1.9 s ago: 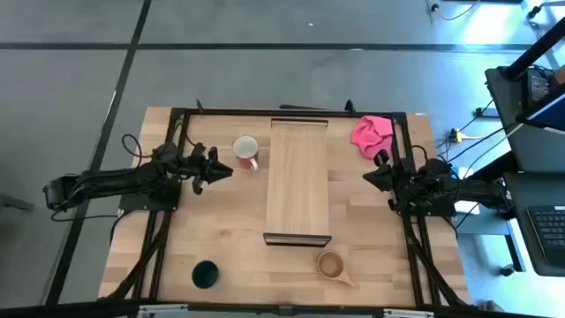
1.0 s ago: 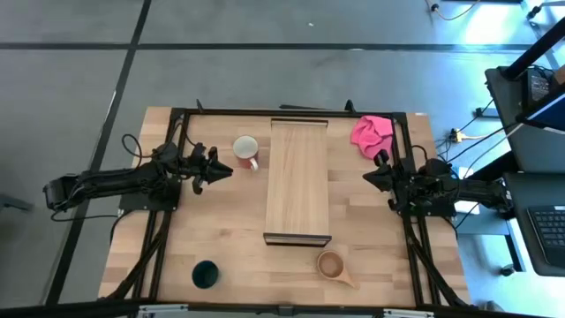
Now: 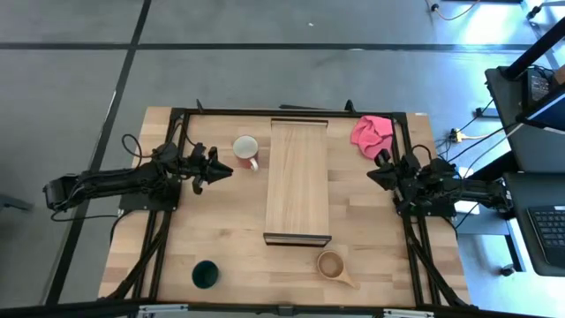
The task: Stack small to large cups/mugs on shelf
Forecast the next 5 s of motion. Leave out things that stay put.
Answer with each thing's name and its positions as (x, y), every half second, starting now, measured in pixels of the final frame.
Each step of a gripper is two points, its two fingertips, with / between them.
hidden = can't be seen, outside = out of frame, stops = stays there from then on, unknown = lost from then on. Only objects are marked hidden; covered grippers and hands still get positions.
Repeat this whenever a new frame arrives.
robot's left gripper: (234, 172)/(232, 174) (234, 172)/(232, 174) (234, 172)/(232, 174) (234, 172)/(232, 174) (234, 171)/(232, 174) (234, 171)/(233, 173) (233, 150)/(232, 151) (236, 142)/(236, 143) (232, 135)/(234, 137) (240, 132)/(245, 136) (233, 137)/(239, 141)
robot's right gripper: (369, 174)/(369, 174) (377, 175)/(377, 175) (374, 158)/(374, 158) (389, 138)/(388, 138) (377, 142)/(377, 142) (379, 134)/(379, 134) (377, 135)/(377, 135) (374, 138)/(374, 138) stops

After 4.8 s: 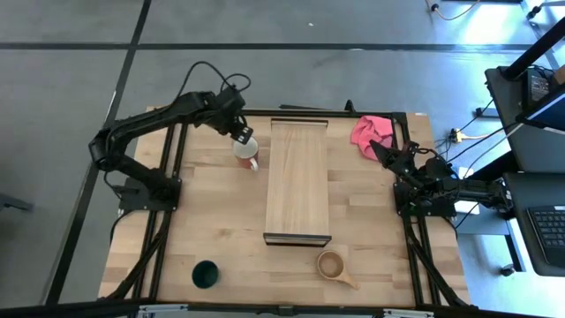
red and white mug: (246, 152) (246, 152) (246, 152) (246, 152) (246, 152) (245, 152) (246, 152) (246, 151) (247, 148) (263, 145) (285, 145)
robot's left gripper: (235, 131)/(242, 135) (237, 137)/(243, 141) (238, 138)/(243, 142) (239, 135)/(244, 140) (235, 135)/(241, 140) (235, 138)/(239, 141) (237, 141)/(238, 141) (233, 144)/(233, 144) (237, 134)/(237, 134) (249, 131)/(250, 131) (275, 137)/(275, 137)

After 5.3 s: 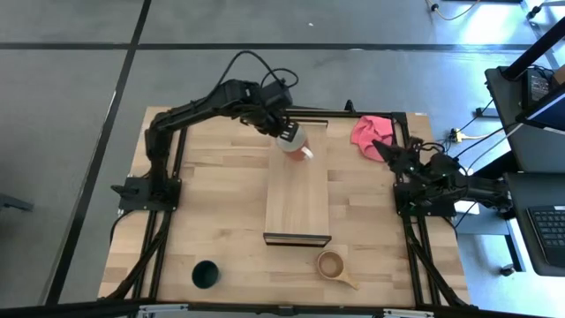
robot's left gripper: (280, 133)/(280, 133) (280, 131)/(280, 131) (282, 132)/(283, 132) (283, 133)/(283, 133) (284, 133)/(284, 133) (285, 132)/(286, 133) (287, 132)/(288, 133) (289, 132)/(291, 132) (290, 130)/(293, 132) (281, 131)/(285, 132) (271, 122)/(275, 124)
robot's right gripper: (373, 141)/(373, 141) (361, 147)/(361, 147) (332, 146)/(332, 146) (319, 150)/(319, 150) stops

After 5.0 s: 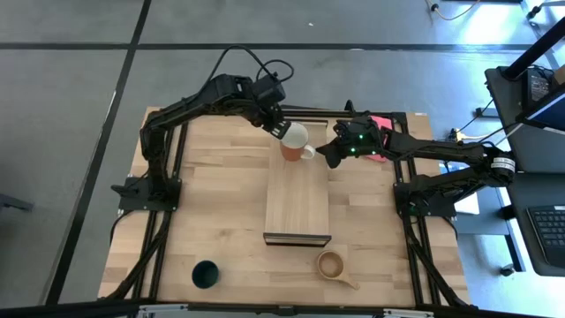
robot's left gripper: (271, 122)/(275, 124) (259, 117)/(262, 120) (268, 125)/(271, 127) (272, 126)/(275, 129) (272, 126)/(275, 129) (274, 130)/(277, 132) (276, 133)/(279, 136) stops
robot's right gripper: (316, 150)/(317, 150) (317, 159)/(317, 159) (321, 163)/(321, 163) (316, 162)/(316, 162) (311, 161)/(311, 160) (312, 157)/(312, 157) (313, 153)/(313, 153) stops

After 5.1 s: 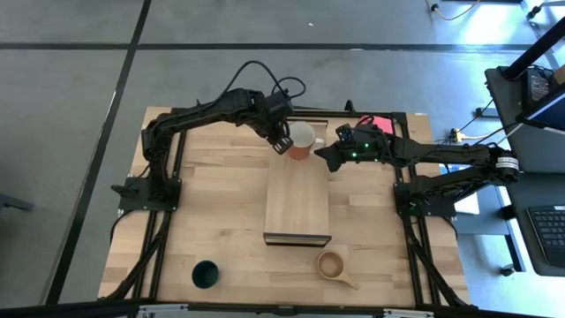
robot's left gripper: (276, 134)/(279, 137) (279, 144)/(282, 147) (288, 180)/(290, 184) (279, 188)/(281, 192) (247, 195)/(247, 195) (210, 215)/(211, 218) (190, 235)/(190, 238) (183, 246)/(184, 252) (197, 259)/(198, 266) (198, 265)/(200, 272) (200, 261)/(202, 268)
robot's right gripper: (315, 152)/(315, 152) (318, 160)/(318, 160) (337, 166)/(337, 166) (348, 176)/(348, 176) (350, 177)/(350, 177) (320, 179)/(320, 179) (305, 177)/(305, 176) (302, 197)/(302, 197) (321, 249)/(321, 248) (335, 266)/(335, 266) (338, 268)/(338, 267)

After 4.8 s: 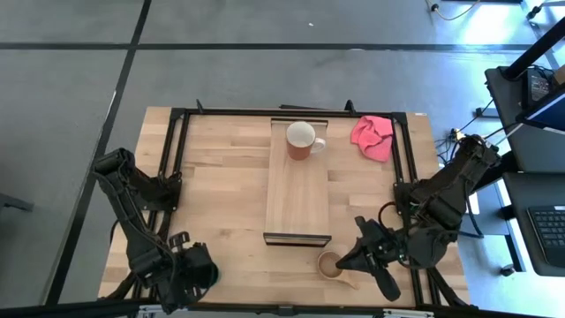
dark green cup: (206, 275) (206, 275) (204, 274) (204, 273) (223, 246) (245, 196) (269, 183) (293, 180) (296, 174) stops
robot's left gripper: (199, 264)/(201, 272) (201, 258)/(204, 265) (201, 256)/(203, 262) (202, 263)/(203, 264) (218, 242)/(218, 242) (230, 187)/(230, 187) (271, 176)/(271, 176) (284, 172)/(284, 172) (287, 166)/(287, 166) stops
robot's right gripper: (338, 268)/(338, 267) (338, 267)/(338, 267) (338, 267)/(338, 266) (336, 264)/(336, 264) (339, 257)/(339, 256) (350, 247)/(350, 247) (347, 230)/(347, 230) (341, 210)/(341, 210) (325, 193)/(325, 193) (318, 187)/(318, 187) (309, 183)/(309, 183)

